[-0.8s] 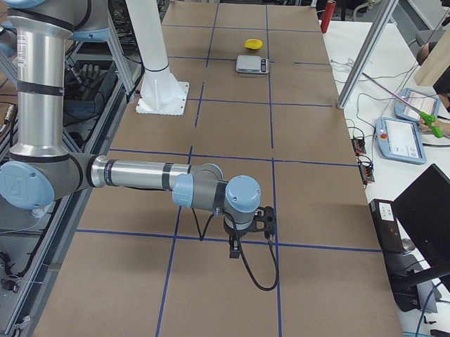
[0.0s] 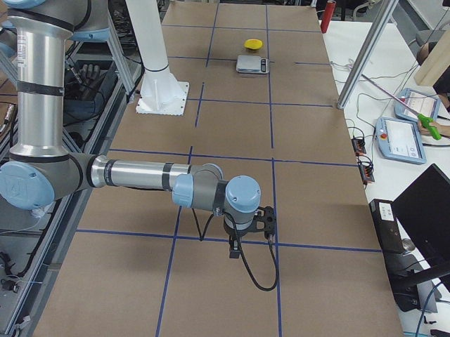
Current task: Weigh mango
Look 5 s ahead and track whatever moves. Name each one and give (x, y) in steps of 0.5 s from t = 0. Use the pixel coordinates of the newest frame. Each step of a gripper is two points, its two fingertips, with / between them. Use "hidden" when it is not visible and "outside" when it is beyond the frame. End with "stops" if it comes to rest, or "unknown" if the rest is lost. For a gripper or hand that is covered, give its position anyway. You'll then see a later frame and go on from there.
yellow mango: (253, 44) (253, 44) (253, 44) (253, 44) (253, 42) (252, 39) (252, 35) (252, 38) (251, 41) (251, 45) (251, 50)
right gripper: outside outside (257, 36)/(257, 32) (255, 41)/(255, 37) (253, 42)/(253, 38) (252, 40)/(252, 36) (251, 38)/(251, 34) (251, 41)/(251, 37) (251, 45)/(251, 41) (252, 49)/(252, 45) (252, 54)/(252, 49)

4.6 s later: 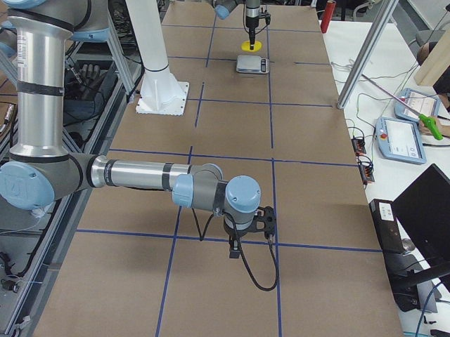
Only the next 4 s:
yellow mango: (251, 46) (251, 51) (252, 56) stops
right gripper: (252, 50)/(252, 46) (252, 55)/(252, 50) (252, 60)/(252, 55) (253, 55)/(253, 50) outside outside outside outside outside

